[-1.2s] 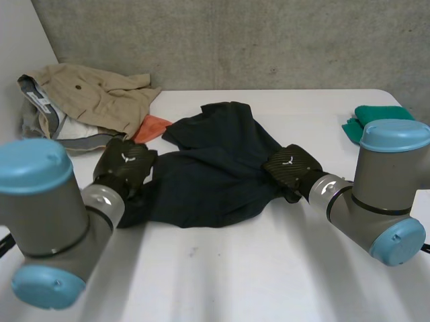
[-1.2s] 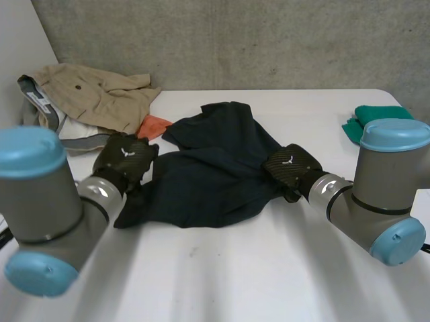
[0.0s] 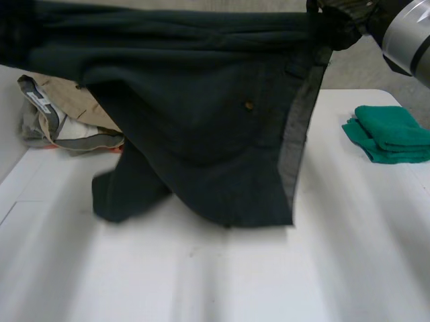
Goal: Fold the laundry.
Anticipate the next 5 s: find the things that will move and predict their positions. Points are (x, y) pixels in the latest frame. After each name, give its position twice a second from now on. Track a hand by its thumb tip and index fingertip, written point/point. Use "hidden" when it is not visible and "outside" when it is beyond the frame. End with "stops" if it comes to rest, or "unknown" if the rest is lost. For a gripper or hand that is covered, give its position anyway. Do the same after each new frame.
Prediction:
black shorts: (185, 101) (190, 128) (196, 156) (199, 173) (199, 173) (196, 161) (210, 121) (214, 82) (206, 107) (212, 171) (212, 171)
left gloved robot hand: (17, 50)/(30, 30) (57, 105)/(72, 77) (98, 160)/(114, 124) (122, 225)/(141, 174) (129, 242)/(147, 206) (124, 205)/(137, 177) (93, 101)/(106, 80) (79, 50)/(94, 32) (106, 136)/(122, 99) (134, 217)/(155, 168) (143, 222)/(161, 194)
right gloved robot hand: (329, 46)/(313, 23) (317, 102)/(296, 70) (304, 158)/(278, 117) (314, 196)/(290, 158) (293, 213)/(276, 179) (283, 186)/(268, 163) (303, 92)/(287, 71) (314, 30)/(296, 9) (301, 97)/(279, 69) (307, 206)/(284, 168) (300, 216)/(286, 185)

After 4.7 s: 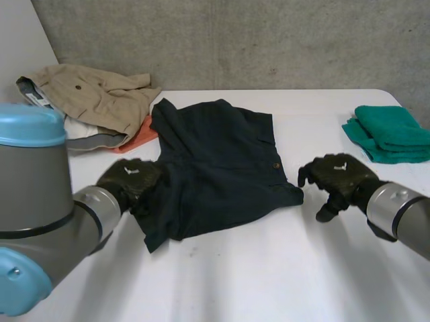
black shorts: (212, 171) (212, 171) (216, 203) (218, 221) (216, 221) (215, 220) (212, 219) (210, 218) (207, 217) (208, 212) (222, 233)
left gloved robot hand: (139, 214)/(167, 178) (146, 228)/(157, 205) (123, 254)/(154, 207) (115, 253)/(152, 199) (127, 212)/(154, 178) (136, 179)/(152, 161) (125, 182)/(140, 159) (114, 185)/(129, 158) (106, 226)/(123, 184) (140, 303)/(157, 268) (159, 320)/(174, 307)
right gloved robot hand: (320, 218)/(301, 184) (287, 215)/(275, 187) (308, 216)/(291, 192) (319, 216)/(298, 196) (314, 217)/(293, 197) (310, 218)/(288, 198) (306, 220)/(283, 201) (301, 222)/(278, 203) (293, 214)/(272, 196) (296, 195)/(279, 177) (331, 280)/(307, 260)

